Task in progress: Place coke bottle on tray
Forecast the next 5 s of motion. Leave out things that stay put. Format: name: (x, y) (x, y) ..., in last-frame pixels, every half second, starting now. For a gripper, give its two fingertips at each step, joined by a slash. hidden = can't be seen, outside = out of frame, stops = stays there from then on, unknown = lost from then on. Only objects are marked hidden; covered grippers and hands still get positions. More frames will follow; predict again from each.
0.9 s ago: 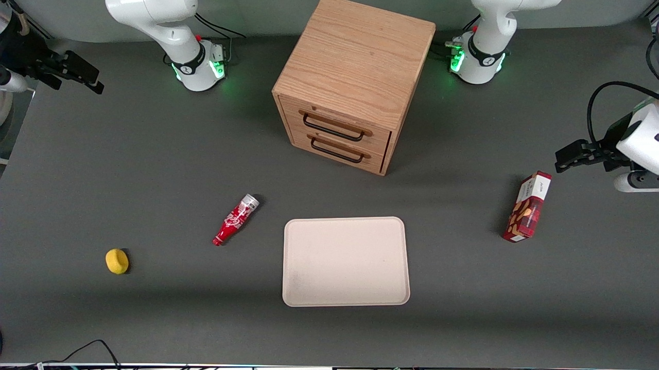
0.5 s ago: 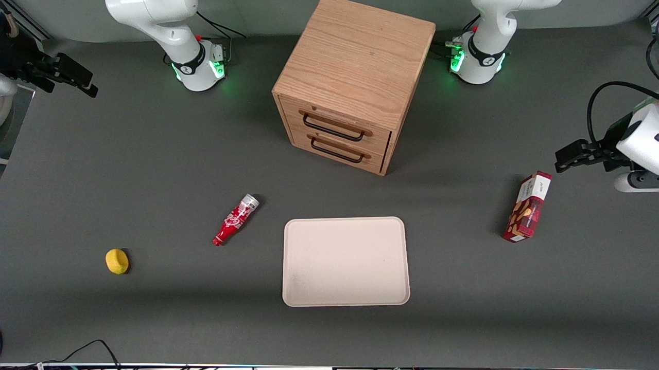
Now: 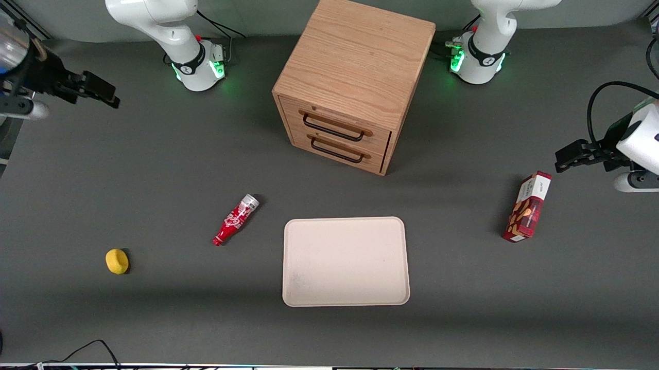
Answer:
red coke bottle: (236, 219) (236, 219) (236, 219) (236, 219) (236, 219) (237, 220) (233, 215) (257, 216) (282, 232) (292, 242) (296, 245)
gripper: (80, 101)/(119, 106) (157, 173)/(187, 187) (209, 209)/(231, 228) (221, 212)/(240, 231) (225, 212)/(243, 229) (231, 215)/(242, 226) (228, 214)/(240, 224) (243, 211)/(260, 218) (278, 234)/(295, 237) (284, 242)/(301, 243) (285, 246)/(301, 246)

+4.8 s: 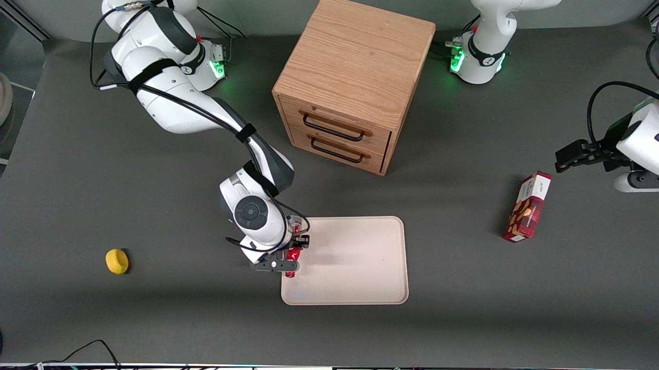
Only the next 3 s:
gripper: (284, 246)/(301, 246) (287, 248)/(306, 248) (283, 249)/(310, 248) (283, 250)/(310, 248) (277, 255)/(307, 254) (196, 212)/(234, 216) (83, 133)/(125, 142)

